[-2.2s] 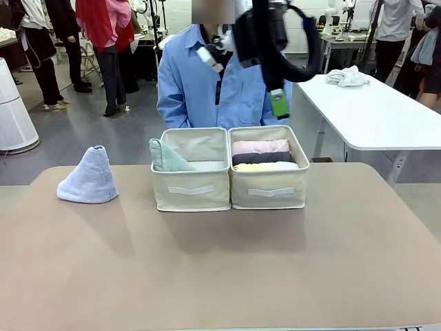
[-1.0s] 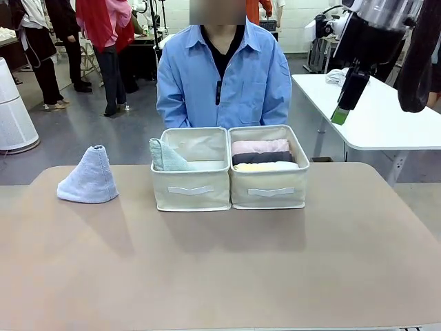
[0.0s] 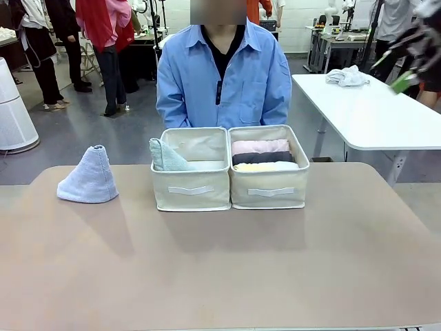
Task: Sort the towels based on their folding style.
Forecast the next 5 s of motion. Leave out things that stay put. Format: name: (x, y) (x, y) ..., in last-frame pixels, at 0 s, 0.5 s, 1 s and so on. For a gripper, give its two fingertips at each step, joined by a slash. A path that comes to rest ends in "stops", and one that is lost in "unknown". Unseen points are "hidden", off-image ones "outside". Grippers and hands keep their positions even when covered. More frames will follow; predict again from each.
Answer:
robot's left gripper: outside outside outside outside outside outside outside/(1, 78) (45, 127)/(64, 110) (74, 156)/(90, 138) (74, 157)/(91, 139) (75, 160)/(93, 142)
robot's right gripper: (380, 72)/(395, 90) outside outside outside stops

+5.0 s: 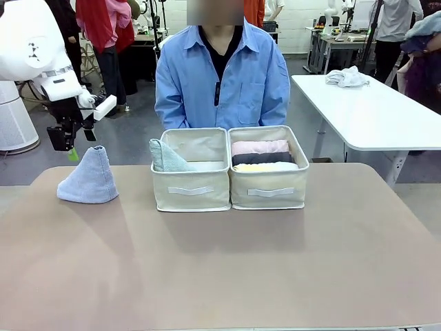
light blue folded towel: (90, 179) (90, 179) (90, 179) (90, 179) (85, 174) (63, 148) (56, 138) (48, 128) (85, 104) (145, 100) (162, 99)
robot's left gripper: (75, 160)/(93, 142) (89, 177)/(107, 161) (100, 174)/(107, 168) (102, 172)/(105, 170) (100, 172)/(103, 169) (72, 130)/(75, 127) (61, 112)/(64, 110) (63, 110)/(66, 108) (99, 86)/(101, 84) (164, 80)/(166, 77) (179, 82)/(181, 79)

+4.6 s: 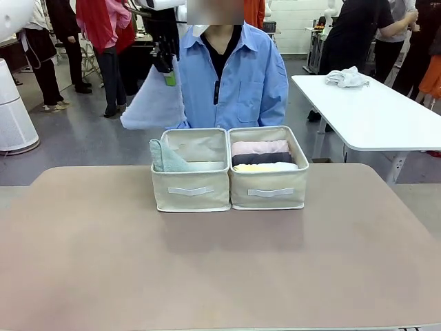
light blue folded towel: (157, 100) (163, 99) (170, 101) (181, 105) (195, 115) (200, 132) (204, 149) (206, 157) stops
robot's left gripper: (171, 83)/(173, 81) (179, 82)/(181, 80) (180, 86)/(182, 84) (198, 87)/(199, 84) (212, 97)/(212, 94) (213, 119)/(214, 117) (218, 142)/(219, 140) (221, 156)/(222, 153) (218, 157)/(222, 148) (218, 156)/(223, 145) (218, 154)/(224, 141)

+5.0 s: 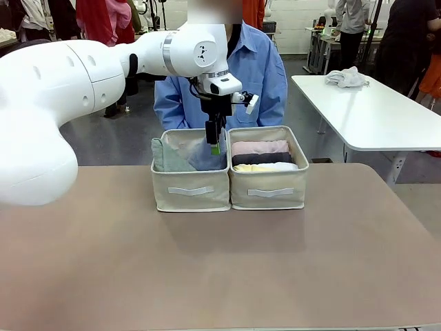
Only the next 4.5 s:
robot's left gripper: (218, 154)/(224, 141) (215, 128)/(222, 113) (205, 117)/(212, 101) (194, 112)/(200, 97) (136, 110)/(142, 98) (105, 136)/(115, 122) (106, 134)/(116, 120) (75, 110)/(87, 98) (24, 105)/(43, 97) (18, 112)/(33, 101)

